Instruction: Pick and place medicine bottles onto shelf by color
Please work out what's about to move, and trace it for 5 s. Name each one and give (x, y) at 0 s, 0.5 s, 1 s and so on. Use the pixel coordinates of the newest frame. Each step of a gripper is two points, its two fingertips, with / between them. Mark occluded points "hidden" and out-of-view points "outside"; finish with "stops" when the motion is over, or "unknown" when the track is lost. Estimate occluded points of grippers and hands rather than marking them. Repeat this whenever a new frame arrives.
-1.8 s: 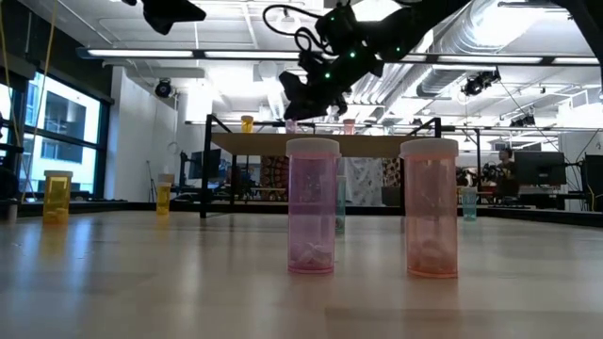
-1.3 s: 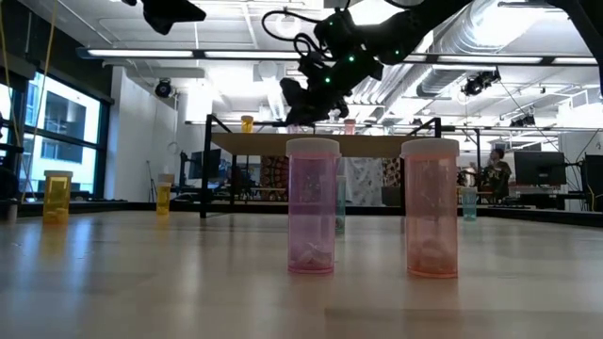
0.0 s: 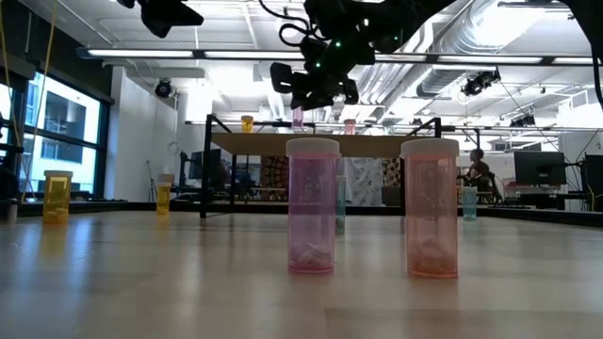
robot's right gripper: (294, 107)/(301, 108) (292, 120)/(298, 121) (288, 124)/(294, 125) (288, 125)/(296, 126) (288, 125)/(296, 126) (286, 124)/(298, 126) (285, 122)/(299, 124) (283, 119)/(297, 122) (281, 112)/(295, 116) (280, 106)/(295, 109) (288, 86)/(302, 89)

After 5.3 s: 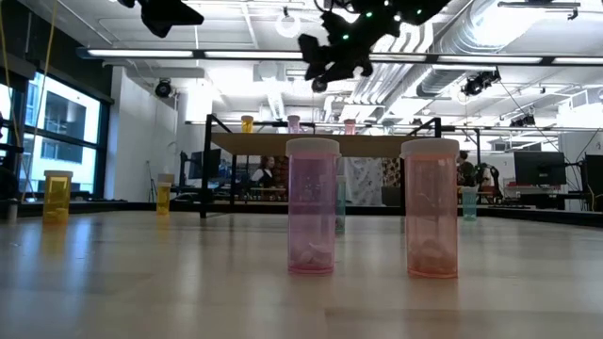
robot's right gripper: (307, 78)/(320, 81) (333, 88)/(342, 94) (344, 100)/(352, 106) (344, 116)/(354, 120) (345, 117)/(355, 121) (344, 122)/(354, 124) stops

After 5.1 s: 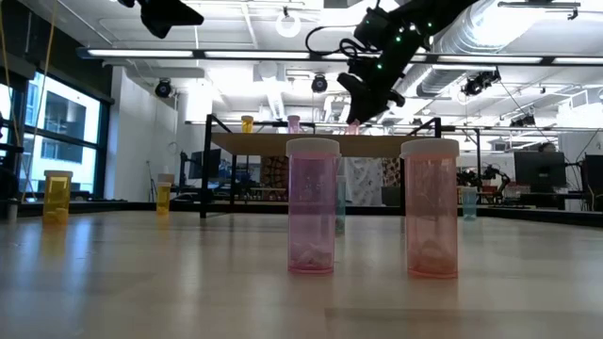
robot's right gripper: (349, 124)/(356, 125) (345, 123)/(355, 126) (346, 123)/(357, 125) (342, 117)/(354, 120) (331, 97)/(341, 102) (310, 87)/(316, 92) (304, 67)/(310, 71) (298, 91)/(305, 96) (295, 107)/(302, 110) (290, 117)/(298, 119) (289, 120)/(297, 122)

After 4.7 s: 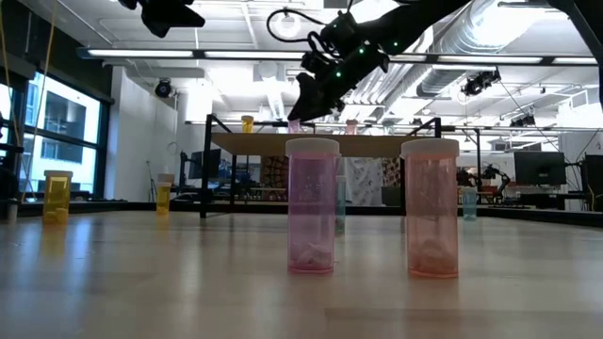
robot's right gripper: (290, 119)/(298, 121) (290, 121)/(296, 123) (294, 123)/(299, 124) (295, 123)/(300, 124) (296, 124)/(301, 125) (297, 125)/(302, 125) (297, 126)/(304, 127) (295, 124)/(303, 125) (295, 122)/(303, 124) (293, 117)/(301, 119) (293, 98)/(301, 101)

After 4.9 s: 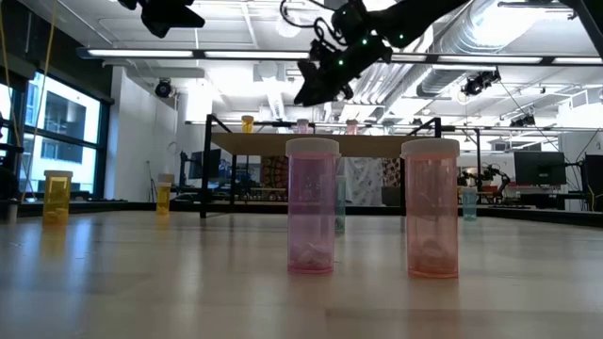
robot's left gripper: (204, 24)/(194, 5) (201, 21)/(194, 4) (202, 17)/(202, 7) (217, 3)/outside (236, 51)/(241, 46) (239, 99)/(245, 96) (241, 112)/(248, 110) (243, 114)/(250, 112) (244, 119)/(252, 118) (245, 127)/(253, 126) (250, 123)/(254, 123)
robot's right gripper: (295, 102)/(303, 104) (269, 73)/(276, 77) (273, 32)/(281, 34) (306, 5)/(312, 8) (321, 4)/(327, 7) (327, 11)/(332, 13) stops

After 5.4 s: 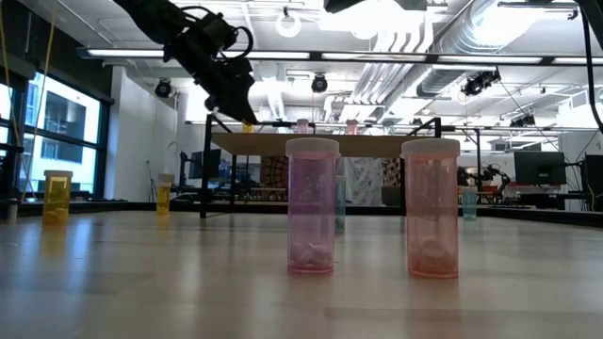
yellow medicine bottle: (248, 127) (255, 117) (261, 107) (260, 121) (259, 130) stops
robot's left gripper: (251, 123)/(255, 122) (258, 113)/(263, 113) (264, 100)/(268, 98) (264, 126)/(268, 125) (262, 126)/(266, 125) (263, 126)/(266, 126) (261, 129)/(265, 129) (260, 127)/(268, 127) (260, 121)/(268, 121) (258, 94)/(266, 94) (257, 75)/(264, 71)
robot's right gripper: (327, 12)/(332, 14) (326, 10)/(331, 12) (325, 10)/(330, 11) (325, 10)/(330, 12) (325, 10)/(330, 12) (325, 10)/(330, 12) (325, 10)/(330, 12) (325, 10)/(330, 12) (333, 13)/(338, 13) outside (387, 11)/(392, 16)

